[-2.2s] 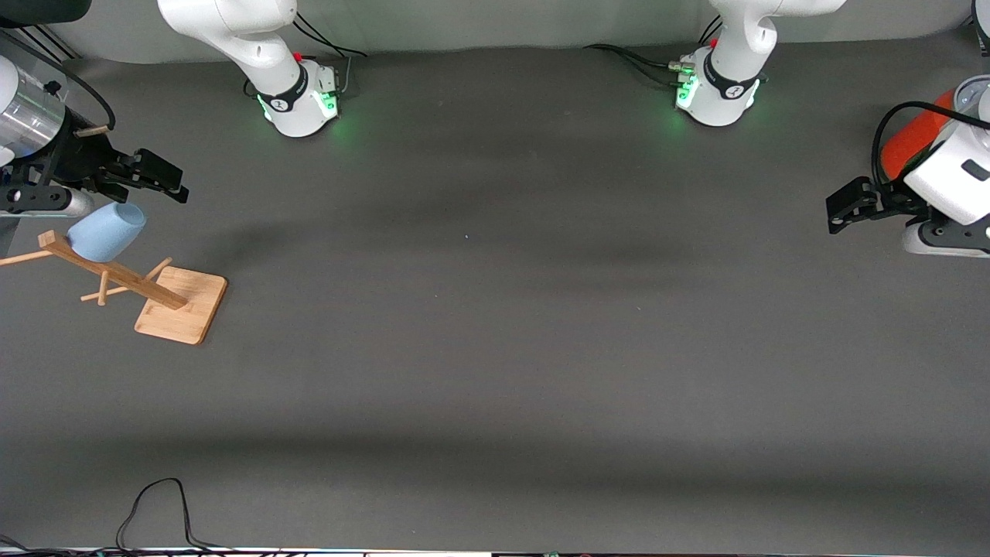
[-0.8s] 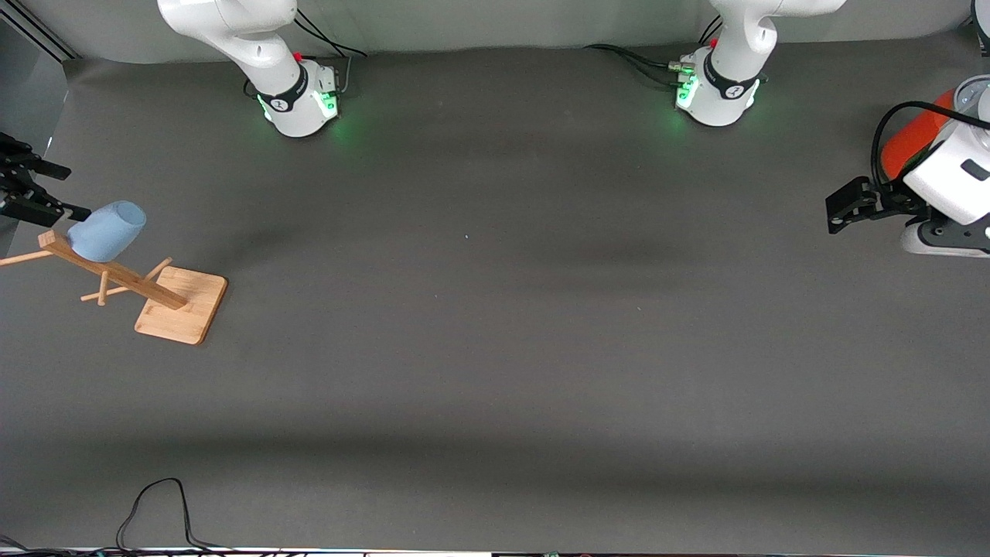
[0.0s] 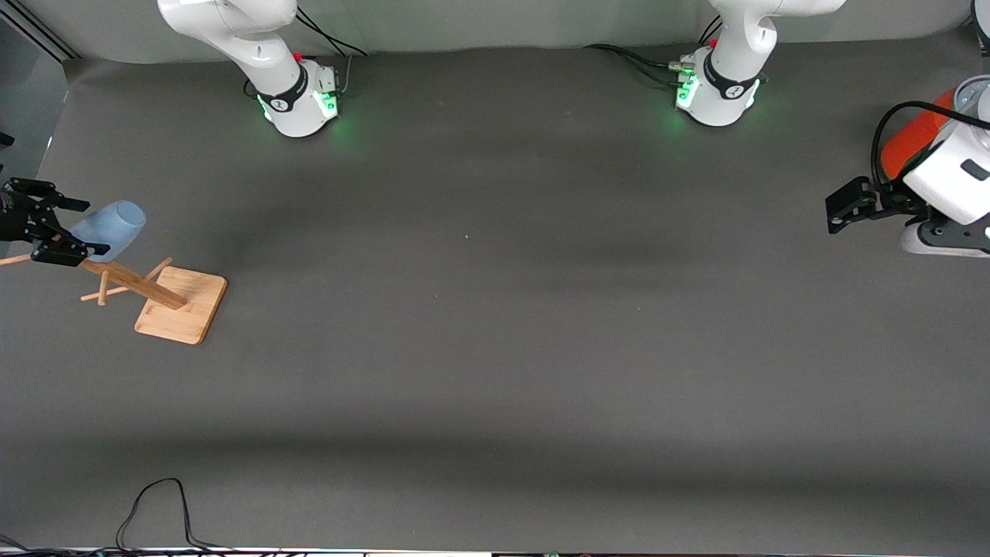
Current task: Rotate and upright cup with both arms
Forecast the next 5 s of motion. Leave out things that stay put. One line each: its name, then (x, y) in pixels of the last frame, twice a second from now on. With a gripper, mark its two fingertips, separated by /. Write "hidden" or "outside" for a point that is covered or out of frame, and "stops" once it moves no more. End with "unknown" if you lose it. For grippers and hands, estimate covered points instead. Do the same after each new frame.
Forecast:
light blue cup: (107, 231) (109, 231) (111, 231) (103, 225) (94, 218) (218, 221) (341, 223) (439, 233) (486, 245) (496, 251) (500, 262)
robot's right gripper: (88, 208)/(107, 248) (97, 213)/(115, 252) (109, 220)/(125, 252) (106, 219)/(122, 250) (94, 209)/(110, 240) (148, 198)/(165, 234) (310, 202)/(324, 242) (443, 223)/(453, 260) (477, 234)/(483, 268) (486, 232)/(491, 265) (473, 242)/(483, 281)

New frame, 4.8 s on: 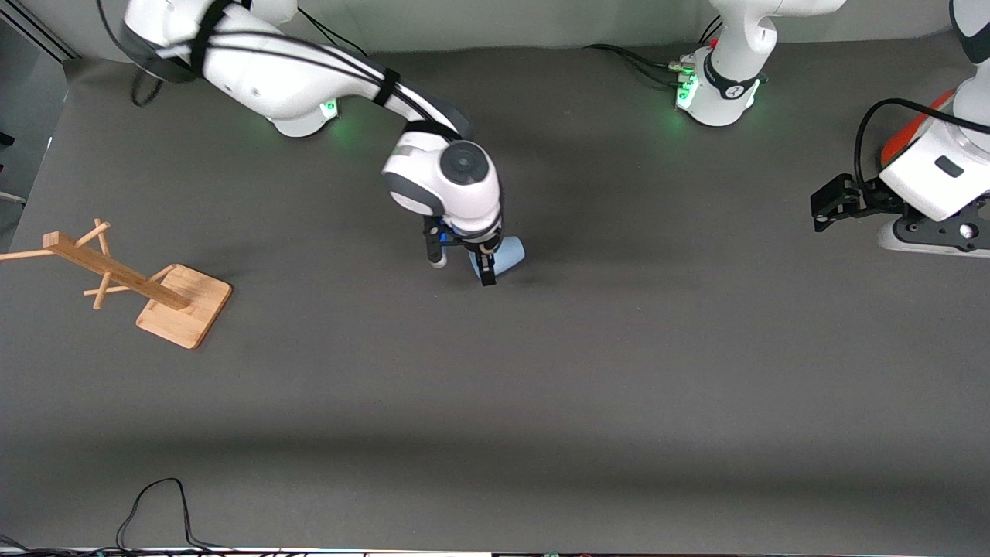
light blue cup: (498, 257) (504, 273) (504, 274) (504, 274) (504, 274) hidden hidden hidden (495, 268) (487, 265) (479, 277)
robot's left gripper: (820, 226)/(892, 231) (813, 233)/(884, 238) (765, 241)/(831, 250) (652, 242)/(715, 242) (535, 275)/(585, 268) (501, 308)/(544, 298) (488, 298)/(527, 287) (473, 283)/(511, 270) (483, 267)/(517, 260) (502, 260)/(509, 259) (499, 262)/(503, 261)
robot's right gripper: (483, 240)/(489, 278) (396, 253)/(414, 294) (199, 222)/(234, 250) (103, 183)/(147, 206) (71, 175)/(119, 193) (90, 176)/(140, 189) (94, 176)/(144, 189) (92, 171)/(142, 184) (97, 164)/(146, 176) (99, 162)/(148, 173) (104, 160)/(154, 170)

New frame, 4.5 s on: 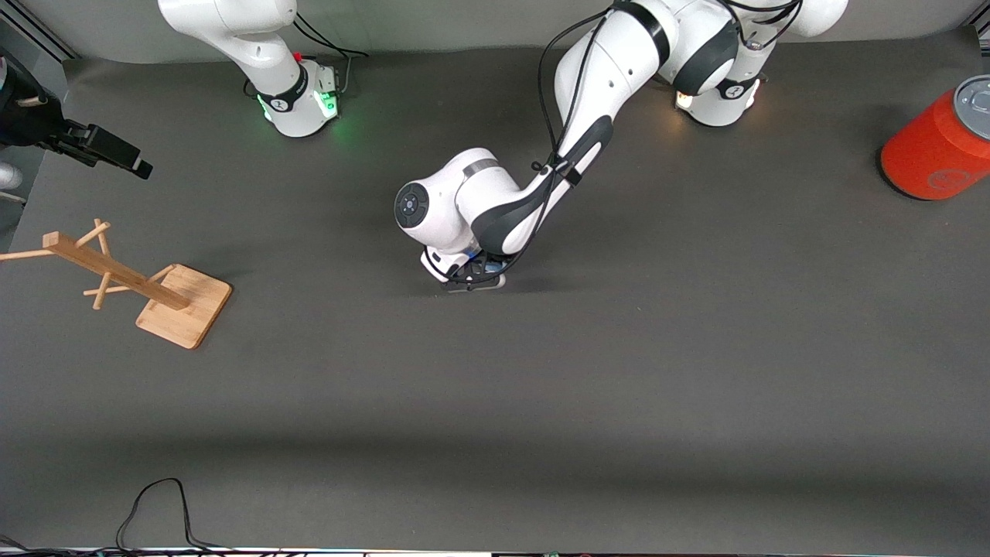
light blue cup: (487, 265) (479, 277) (470, 290) (464, 301) (487, 291) (495, 292) (487, 290) stops
robot's left gripper: (502, 260)/(509, 259) (499, 262)/(503, 262) (497, 291)/(502, 290) (478, 303)/(483, 302) (501, 297)/(506, 297) (508, 299)/(513, 300) (499, 294)/(503, 294) (483, 293)/(517, 294) (472, 288)/(517, 288) (501, 288)/(553, 288) (610, 276)/(670, 279)
robot's right gripper: (99, 162)/(148, 173) (104, 160)/(154, 169) (111, 163)/(162, 172) (131, 185)/(181, 192) (138, 198)/(189, 205) (138, 201)/(189, 208) (129, 199)/(180, 206) (135, 189)/(186, 195) (119, 174)/(170, 180) (122, 161)/(177, 168) (119, 161)/(175, 168)

